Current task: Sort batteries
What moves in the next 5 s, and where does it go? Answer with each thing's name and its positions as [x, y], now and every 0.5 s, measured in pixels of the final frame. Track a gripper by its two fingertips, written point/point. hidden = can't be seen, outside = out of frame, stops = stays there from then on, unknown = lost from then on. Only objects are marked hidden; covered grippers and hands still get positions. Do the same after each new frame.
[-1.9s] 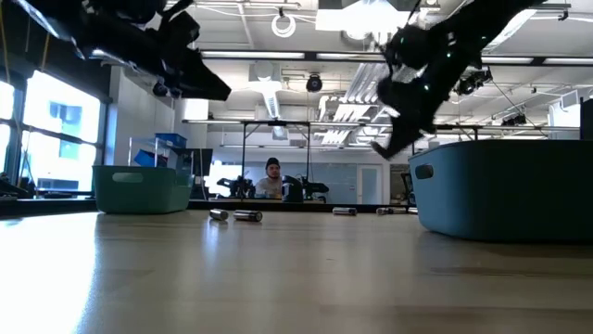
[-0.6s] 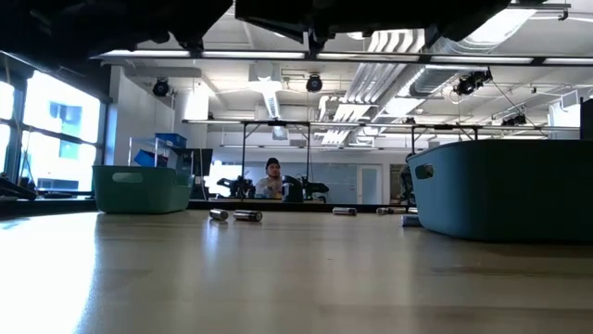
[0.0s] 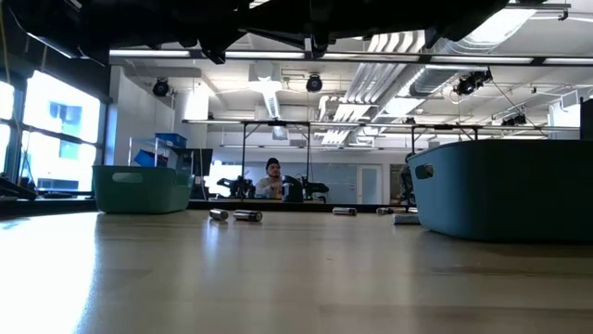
black and copper battery: [410, 219] [406, 218] [401, 217] [396, 216] stops
dark cylindrical battery: hidden hidden hidden hidden hidden hidden hidden hidden hidden [311, 82] [291, 52]
robot's left gripper: [265, 16]/outside [260, 24]/[258, 21] [208, 106]/[209, 106] [155, 172]/[157, 173] [151, 196]/[156, 198] [162, 156]/[170, 156] [186, 104]/[191, 99] [192, 97]/[196, 91] [196, 94]/[200, 87] [224, 81]/[227, 75] [260, 45]/[255, 32]
robot's right gripper: [240, 21]/[240, 22] [245, 58]/[249, 62] [300, 164]/[311, 165] [285, 133]/[295, 137] [363, 106]/[376, 114] [440, 172]/[457, 166] [439, 206]/[452, 200] [446, 217]/[451, 215] [445, 203]/[445, 202] [359, 135]/[359, 136] [278, 41]/[278, 42]

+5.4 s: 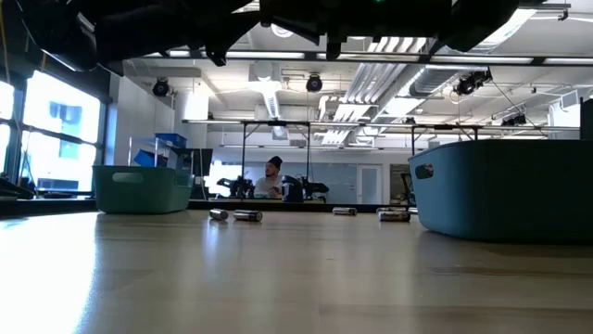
dark cylindrical battery: [265, 12] [277, 12] [289, 11] [278, 16] [271, 19] [271, 16] [269, 11] [269, 9] hidden hidden hidden
robot's left gripper: [264, 16]/outside [274, 35]/[272, 19] [271, 50]/[268, 37] [271, 14]/outside [274, 6]/outside [275, 3]/outside outside outside [218, 77]/[220, 77] [169, 158]/[171, 158] [157, 189]/[159, 191]
robot's right gripper: [262, 10]/[263, 12] [261, 11]/[262, 12] [281, 2]/[282, 3] [271, 26]/[272, 27] [268, 19]/[269, 20] [267, 17]/[268, 18] [265, 10]/[266, 12] [265, 35]/[270, 47] [289, 78]/[295, 90] [286, 70]/[291, 83] [287, 73]/[293, 86]

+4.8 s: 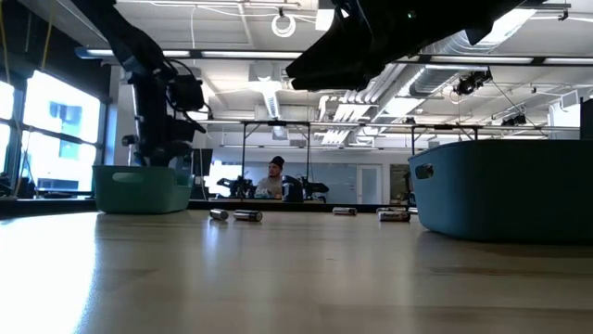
black and copper battery: [247, 215] [247, 215] [247, 215] [247, 215] [270, 190] [362, 95] hidden hidden hidden hidden hidden
robot's left gripper: [158, 183]/[160, 184] [159, 182]/[164, 185] [179, 123]/[187, 125] [203, 112]/[206, 107] [211, 104]/[213, 98] [211, 105]/[212, 99] [213, 101]/[214, 95] [216, 96]/[217, 90] [215, 129]/[204, 133] [216, 184]/[206, 187] [220, 218]/[209, 222]
robot's right gripper: [287, 73]/[293, 85] [287, 74]/[293, 87] [249, 149]/[262, 155] [242, 216]/[258, 214] [256, 205]/[258, 205] [423, 98]/[423, 99] outside [562, 200]/[563, 193] [431, 115]/[434, 113] [332, 36]/[333, 42] [346, 46]/[348, 54]

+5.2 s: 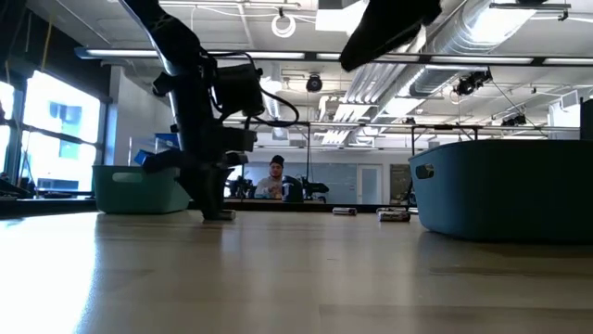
black and copper battery: [221, 214] [252, 139] [265, 79] [263, 71] [263, 71] [263, 71] [262, 70] [323, 63] [415, 55] hidden hidden
robot's left gripper: [215, 222]/[211, 224] [266, 154]/[265, 154] [266, 82]/[264, 81] [268, 85]/[266, 84] [268, 82]/[266, 81] [268, 82]/[266, 81] [267, 81]/[265, 79] [271, 85]/[265, 80] [271, 96]/[262, 88] stops
robot's right gripper: [343, 63]/[346, 68] [323, 128]/[332, 120] [221, 50]/[227, 53] [267, 27]/[273, 29] [306, 26]/[308, 39] [260, 57]/[267, 71] [252, 54]/[253, 57] [274, 42]/[275, 44] [448, 113]/[447, 115] [476, 183]/[478, 186] [398, 117]/[405, 119]

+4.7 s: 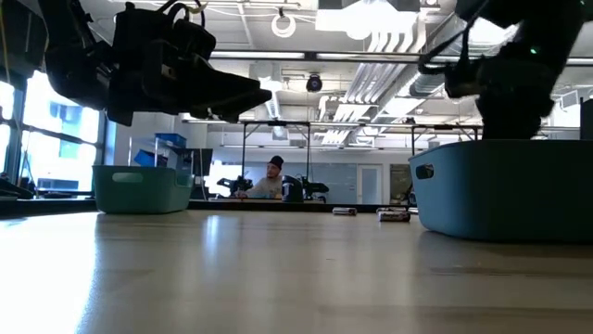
black and copper battery: [345, 212] [345, 212] [345, 212] [345, 212] [345, 212] [345, 212] [345, 212] [345, 212] [344, 212] [361, 188] [404, 128]
black and copper battery: [394, 216] [394, 216] [394, 216] [401, 187] hidden hidden hidden hidden hidden hidden hidden
robot's left gripper: [272, 96]/[262, 88] [271, 101]/[261, 94] [271, 104]/[260, 96] [271, 104]/[260, 96] [281, 151]/[279, 145] [329, 148]/[327, 152] [341, 158]/[343, 162] [273, 165]/[277, 165] [231, 135]/[233, 125] [226, 133]/[227, 122] [225, 135]/[227, 125]
robot's right gripper: [480, 173]/[484, 176] [387, 148]/[392, 148] [395, 221]/[393, 218] [399, 192]/[399, 191] [504, 159]/[503, 161] [540, 221]/[536, 221] [520, 162]/[515, 171] [350, 128]/[361, 131] [342, 200]/[353, 199] [347, 217]/[351, 217] [367, 149]/[368, 149]

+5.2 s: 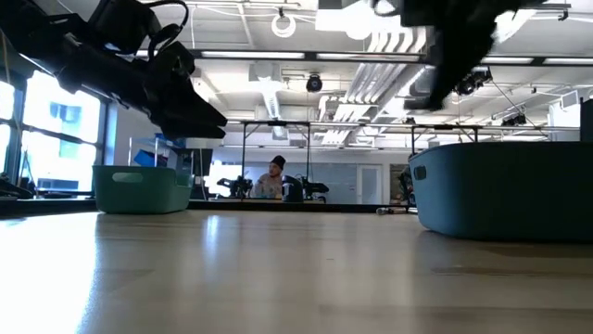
shiny cylindrical battery: [416, 211] [416, 211] [416, 211] [416, 211] [416, 211] [414, 210] [414, 197] [426, 144] hidden hidden hidden
robot's left gripper: [225, 134]/[227, 123] [235, 108]/[235, 94] [238, 96]/[238, 82] [239, 92]/[239, 82] [239, 77]/[243, 71] [237, 68]/[243, 63] [238, 75]/[243, 70] [242, 73]/[240, 60] [242, 49]/[239, 35] stops
robot's right gripper: [426, 111]/[426, 111] [552, 195]/[550, 195] [518, 146]/[514, 149] [401, 155]/[409, 153] [418, 197]/[429, 196] [414, 214]/[424, 213] [417, 209]/[418, 208] [438, 135]/[439, 136] [569, 206]/[568, 206] [533, 165]/[536, 170] [385, 139]/[397, 143]

